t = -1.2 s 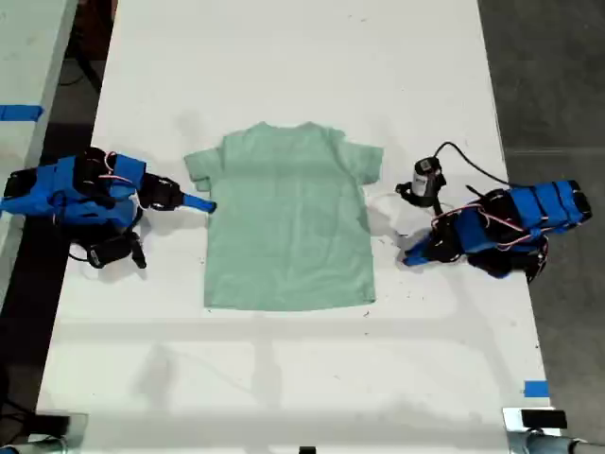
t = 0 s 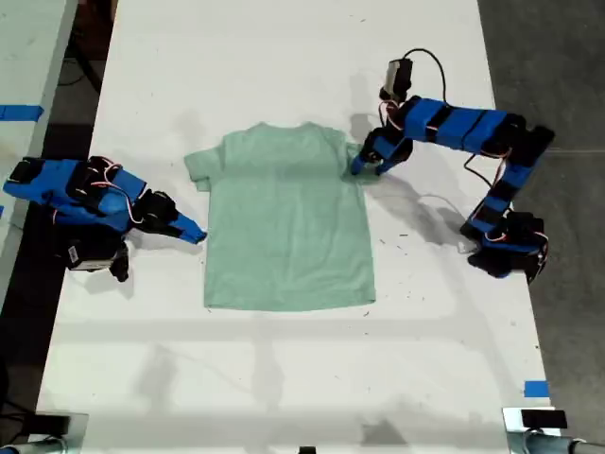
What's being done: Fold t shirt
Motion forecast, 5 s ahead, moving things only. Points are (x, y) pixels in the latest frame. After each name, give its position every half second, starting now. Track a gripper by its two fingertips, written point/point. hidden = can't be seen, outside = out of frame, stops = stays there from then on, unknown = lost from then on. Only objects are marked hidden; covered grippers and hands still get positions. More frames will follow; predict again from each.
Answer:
robot's left gripper: (203, 242)/(204, 241) (202, 245)/(207, 242) (200, 249)/(204, 246) (200, 248)/(204, 245) (201, 248)/(205, 245) (207, 230)/(207, 230) (211, 202)/(211, 202) (211, 221)/(214, 219) (193, 260)/(196, 260) (189, 266)/(192, 266) (189, 266)/(192, 266)
robot's right gripper: (379, 168)/(362, 165) (384, 157)/(367, 154) (381, 160)/(380, 160) (332, 144)/(330, 144) (319, 152)/(302, 153) (382, 215)/(381, 215) (401, 241)/(400, 241) (401, 235)/(396, 236) stops

